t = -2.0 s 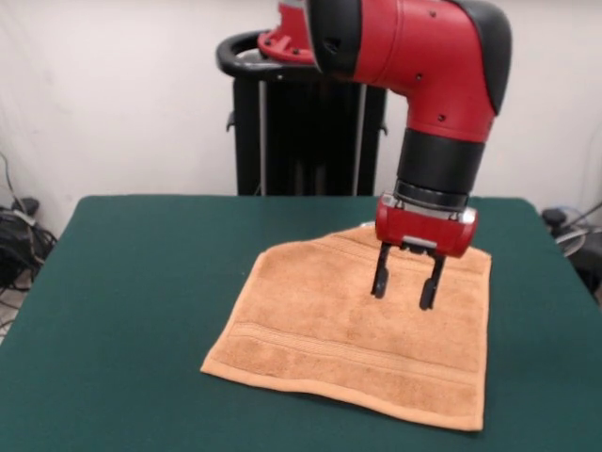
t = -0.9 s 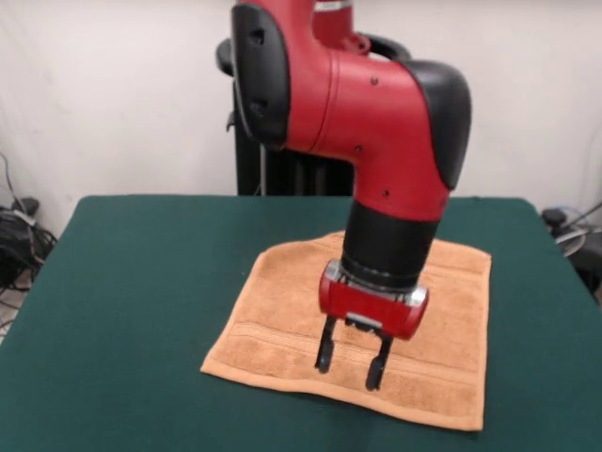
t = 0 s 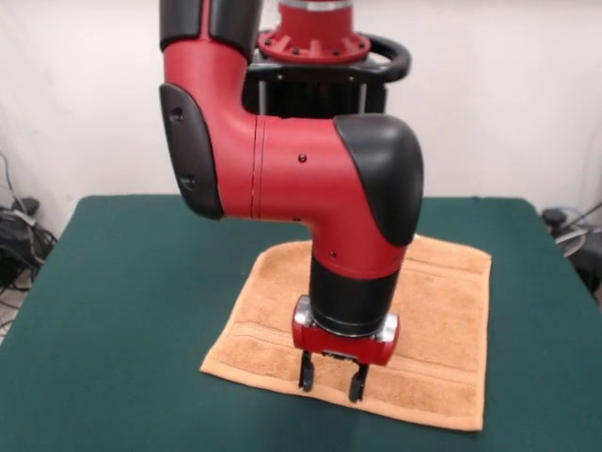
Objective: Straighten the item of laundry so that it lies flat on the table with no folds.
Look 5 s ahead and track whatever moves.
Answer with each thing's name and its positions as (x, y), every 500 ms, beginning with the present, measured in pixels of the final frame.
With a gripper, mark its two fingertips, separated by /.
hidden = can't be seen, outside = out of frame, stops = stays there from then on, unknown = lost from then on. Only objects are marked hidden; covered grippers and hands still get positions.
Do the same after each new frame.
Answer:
orange towel: (364, 325) (364, 325) (364, 325) (364, 325) (364, 325) (365, 329) (367, 331) (368, 333) (370, 336) (375, 345) (407, 383)
gripper: (351, 397)/(317, 390) (371, 378)/(337, 372) (399, 354)/(366, 351) (413, 357)/(382, 355) (413, 360)/(382, 360) (414, 365)/(385, 369) (416, 369)/(388, 374) (417, 372)/(390, 377) (419, 377)/(392, 381) (421, 382)/(394, 387) outside

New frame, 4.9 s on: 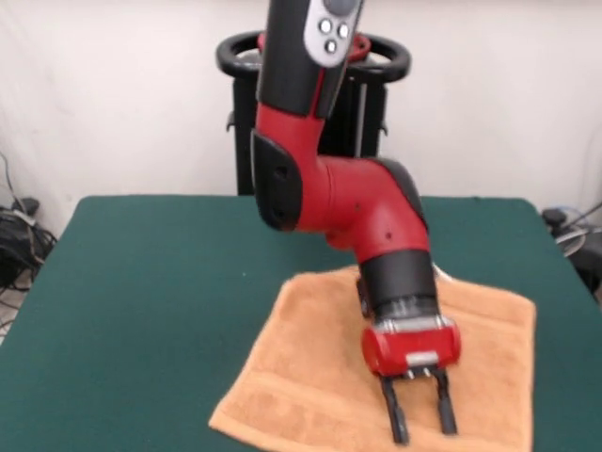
orange towel: (395, 372) (456, 428) (460, 410) stops
gripper: (441, 421)/(410, 426) outside outside outside outside outside outside/(467, 445) (505, 395)/(462, 382) (454, 341)/(412, 327) (406, 366)/(370, 355) (403, 368)/(371, 360)

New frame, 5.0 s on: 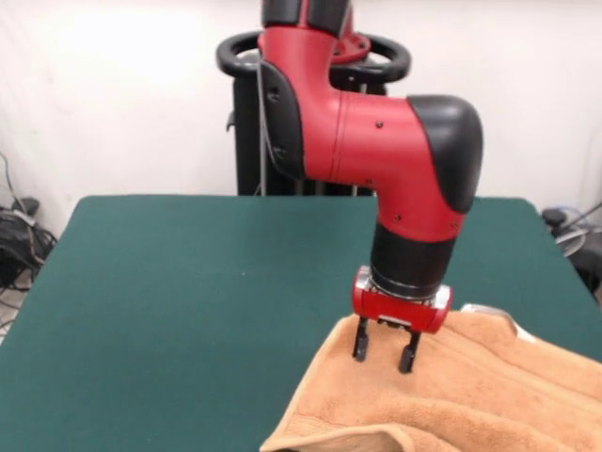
orange towel: (458, 407) (458, 407) (458, 408) (440, 411) (405, 423) (392, 429) (391, 429) (393, 429) (395, 428) stops
gripper: (401, 368)/(369, 360) (401, 369)/(369, 361) (400, 370)/(372, 359) (388, 380)/(360, 367) (337, 430)/(304, 416) (326, 447)/(292, 433) (326, 447)/(293, 433) (328, 446)/(295, 432) (331, 443)/(298, 430) (335, 439)/(301, 427) (334, 436)/(300, 423)

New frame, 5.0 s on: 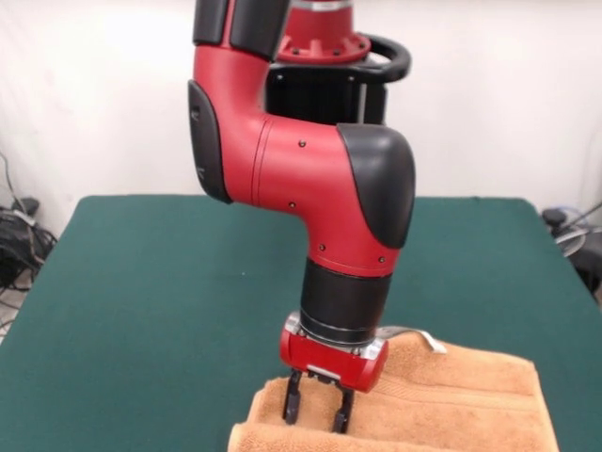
orange towel: (397, 426) (398, 425) (398, 425) (403, 425) (403, 425) (402, 423) (398, 415) (393, 408) (376, 390) (367, 368) (332, 351)
gripper: (334, 436)/(300, 423) (334, 432)/(301, 419) (335, 429)/(302, 417) (331, 418)/(331, 418) (332, 418)/(332, 418) (331, 413)/(331, 413) (330, 385)/(330, 385) (330, 375)/(330, 375) (328, 349)/(328, 349) (330, 317)/(330, 317) (304, 305)/(304, 305)

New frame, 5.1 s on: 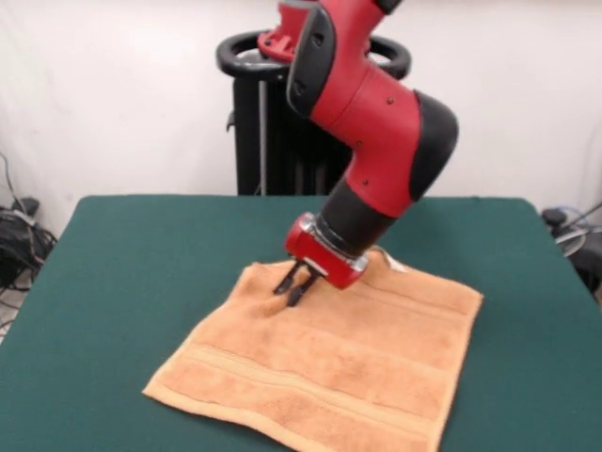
orange towel: (325, 347) (265, 335) (218, 332) (194, 329) (194, 331) (211, 336) stops
gripper: (293, 302)/(293, 302) (234, 285)/(234, 285) (187, 284)/(187, 284) (156, 288)/(136, 269) (166, 289)/(144, 273) (197, 291)/(175, 278) (252, 280)/(227, 268) (294, 291)/(265, 280) (308, 344)/(278, 334) (310, 363)/(278, 357) (324, 398)/(288, 402)

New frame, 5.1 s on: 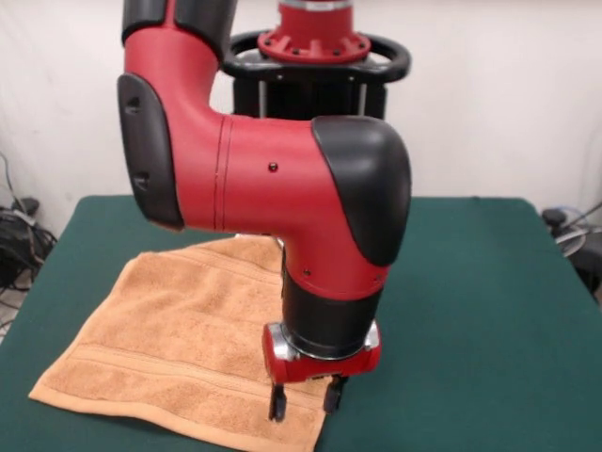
orange towel: (211, 338) (211, 338) (211, 338) (211, 338) (210, 338) (208, 336) (206, 334) (207, 333) (207, 328) (206, 326) (210, 337)
gripper: (327, 408)/(292, 415) (322, 433)/(287, 443) (329, 436)/(295, 446) (327, 438)/(292, 449) (319, 436)/(284, 446) (288, 413)/(252, 423) (278, 402)/(242, 411) (295, 402)/(261, 413) (301, 369)/(268, 380) (296, 340)/(263, 351) (293, 338)/(260, 349)

